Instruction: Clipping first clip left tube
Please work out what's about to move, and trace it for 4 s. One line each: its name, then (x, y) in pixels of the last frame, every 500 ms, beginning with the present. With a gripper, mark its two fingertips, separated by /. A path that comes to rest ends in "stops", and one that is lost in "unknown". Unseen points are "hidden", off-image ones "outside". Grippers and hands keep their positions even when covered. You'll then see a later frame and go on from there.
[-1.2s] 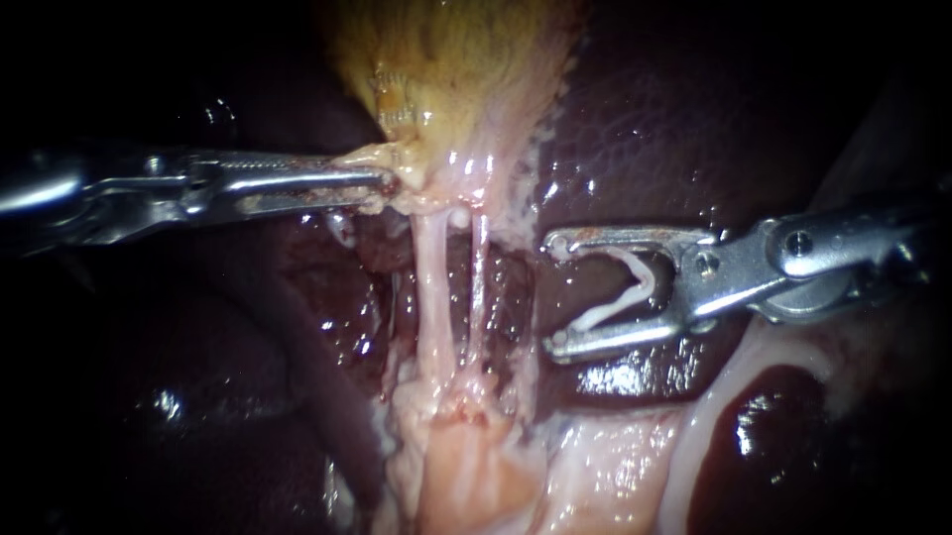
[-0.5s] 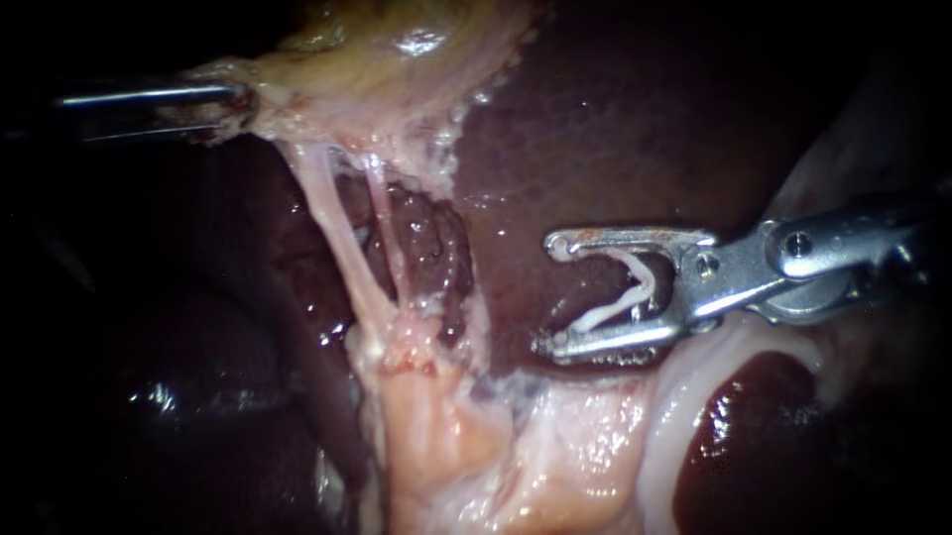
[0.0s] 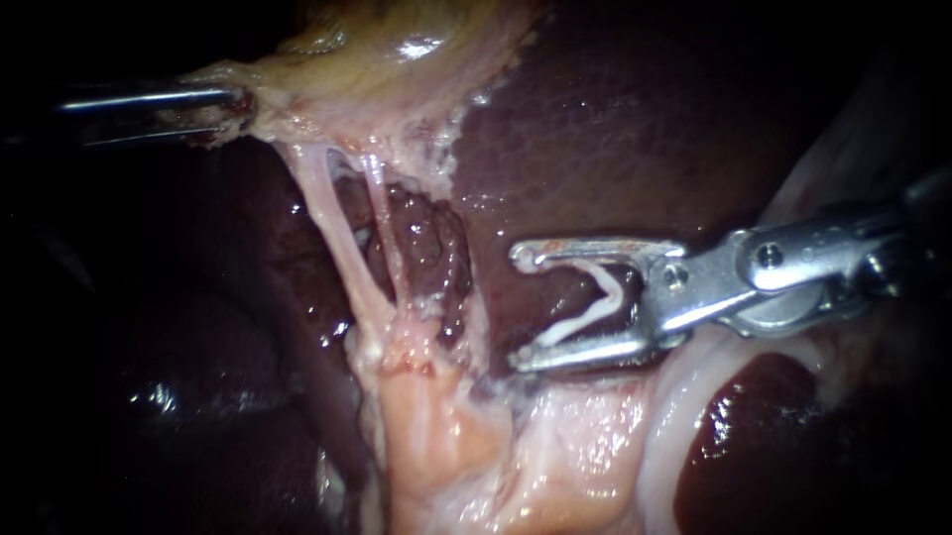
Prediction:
white surgical clip: (583, 300) (502, 313) (455, 316) (428, 316) (402, 315) (382, 346) (381, 379) (374, 383) (369, 386)
yellow gallbladder: (390, 71) (401, 76) (406, 78) (408, 79) (409, 80) (409, 83) stops
left gripper: (251, 98)/(247, 120) (264, 103)/(259, 125) (272, 105)/(266, 127) (275, 107)/(269, 129) (278, 108)/(272, 131) (281, 113)/(275, 135) (277, 120)/(271, 143) stops
right gripper: (512, 254)/(510, 363) (436, 268)/(428, 374) (395, 274)/(384, 374) (371, 275)/(360, 371) (345, 276)/(336, 367) (324, 311)/(317, 400) (315, 346)/(312, 438) (307, 359)/(304, 437) (300, 369)/(297, 435)

